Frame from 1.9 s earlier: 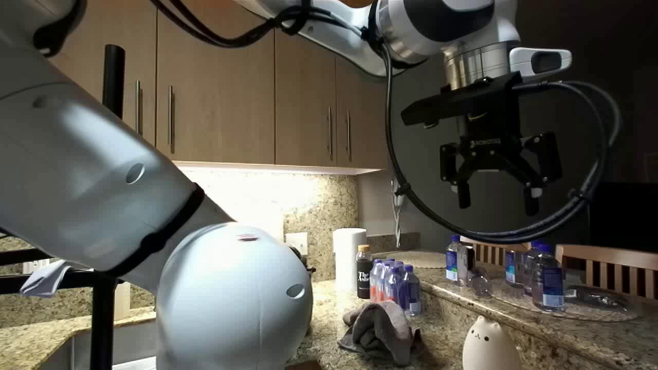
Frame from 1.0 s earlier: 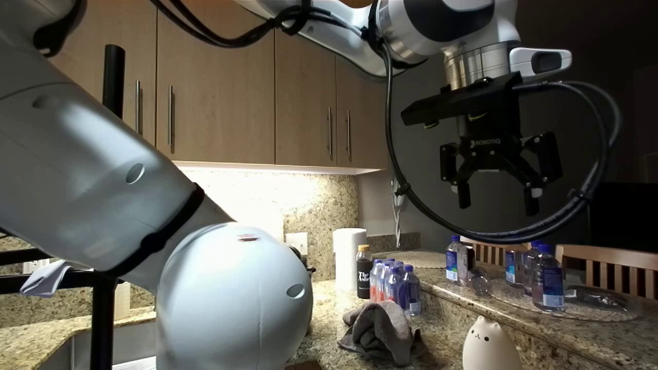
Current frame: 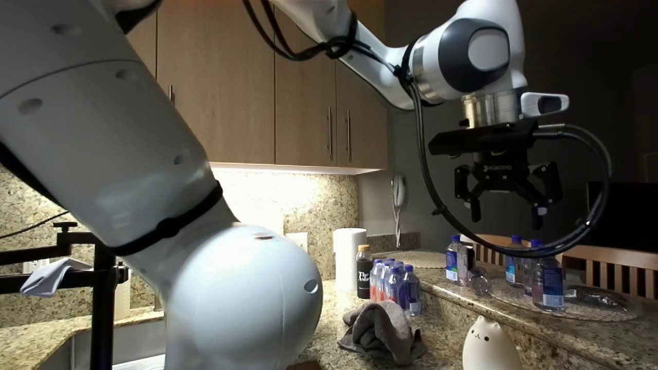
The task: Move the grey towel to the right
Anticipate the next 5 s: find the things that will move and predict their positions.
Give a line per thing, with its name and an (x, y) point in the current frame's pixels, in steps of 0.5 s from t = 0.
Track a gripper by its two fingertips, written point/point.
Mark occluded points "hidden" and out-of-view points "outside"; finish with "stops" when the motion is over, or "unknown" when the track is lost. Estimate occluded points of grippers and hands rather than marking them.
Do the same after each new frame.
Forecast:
gripper: (536, 229)/(480, 222) (504, 258)/(455, 247) (469, 265)/(425, 256) (431, 273)/(391, 264) (401, 279)/(365, 275) (387, 281)/(354, 281) (383, 283)/(352, 283) (383, 274)/(353, 274) (369, 277)/(341, 278) (368, 278)/(342, 281) (386, 297)/(359, 301)

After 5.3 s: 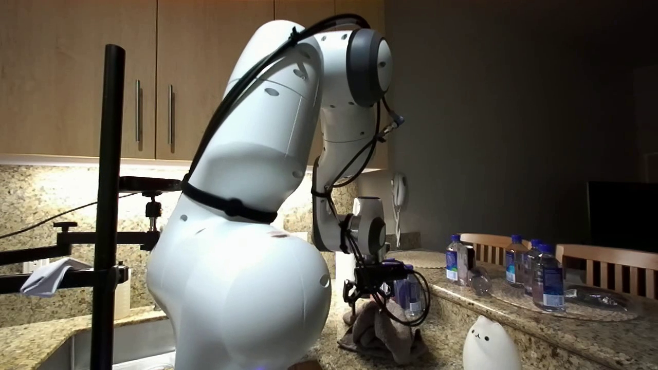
grey towel: (381, 333) (381, 333) (381, 333) (382, 333) (386, 326) (393, 311) (421, 280) (427, 247) (417, 242) (449, 276) (470, 311)
gripper: (383, 309)/(355, 313) (367, 317)/(339, 320) (369, 317)/(355, 320) (369, 319)/(368, 319) (395, 292)/(392, 293) (400, 254)/(397, 254) (424, 201)/(421, 202) (423, 166)/(420, 166) (430, 153)/(428, 154) (449, 182)/(447, 183) (479, 205)/(476, 206)

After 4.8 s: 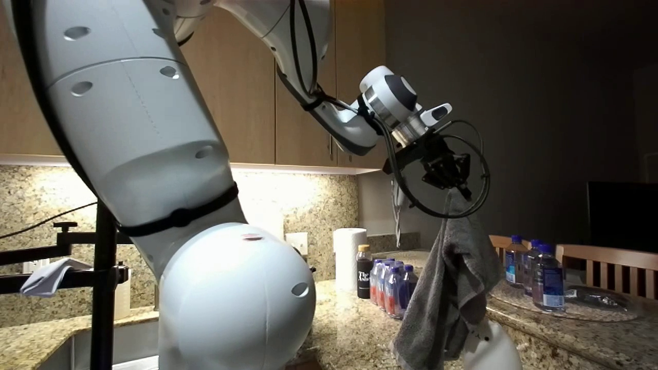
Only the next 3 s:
grey towel: (450, 291) (500, 341) stops
gripper: (469, 196)/(466, 197) (482, 217)/(479, 217) (494, 222)/(491, 222) (483, 218)/(480, 218) (507, 223)/(490, 225) (531, 228)/(495, 235) (521, 249)/(479, 251)

